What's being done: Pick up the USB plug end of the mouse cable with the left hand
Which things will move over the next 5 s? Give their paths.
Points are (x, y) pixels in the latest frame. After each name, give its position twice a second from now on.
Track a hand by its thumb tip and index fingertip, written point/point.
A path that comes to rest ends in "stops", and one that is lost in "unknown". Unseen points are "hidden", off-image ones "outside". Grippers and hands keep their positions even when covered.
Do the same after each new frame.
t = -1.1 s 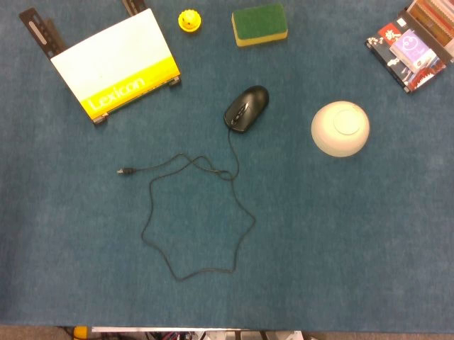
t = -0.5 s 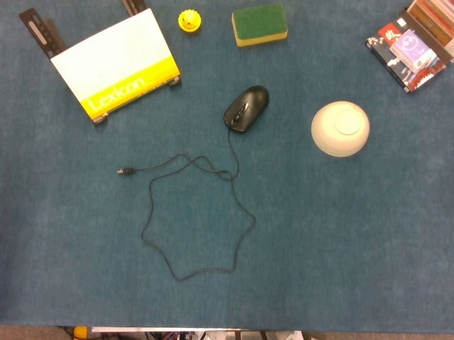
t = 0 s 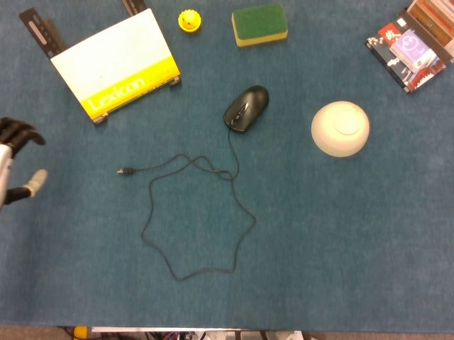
left robot hand: (45, 171)/(43, 142) (92, 173)/(98, 143) (105, 172)/(113, 145) (115, 173)/(121, 151) (118, 174)/(121, 154) (120, 176)/(122, 157) (125, 177)/(126, 158) (127, 177)/(128, 163) (129, 176)/(129, 164) (128, 175)/(127, 167) (128, 175)/(127, 168)

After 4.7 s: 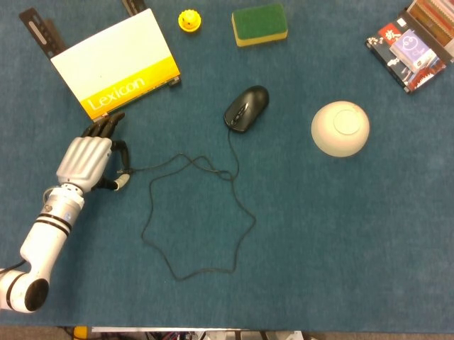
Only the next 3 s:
USB plug of mouse cable: (126, 171) (126, 171) (127, 170) (130, 168) (146, 172) (177, 202) (193, 220)
black computer mouse: (246, 109) (246, 109) (246, 109) (246, 109) (246, 109) (246, 112) (246, 119)
left robot hand: (128, 175)/(127, 168) (128, 174)/(126, 169) (129, 173)/(127, 168) (132, 172)/(130, 166) (148, 177)/(145, 170) (182, 208)/(178, 200) (198, 227)/(194, 219)

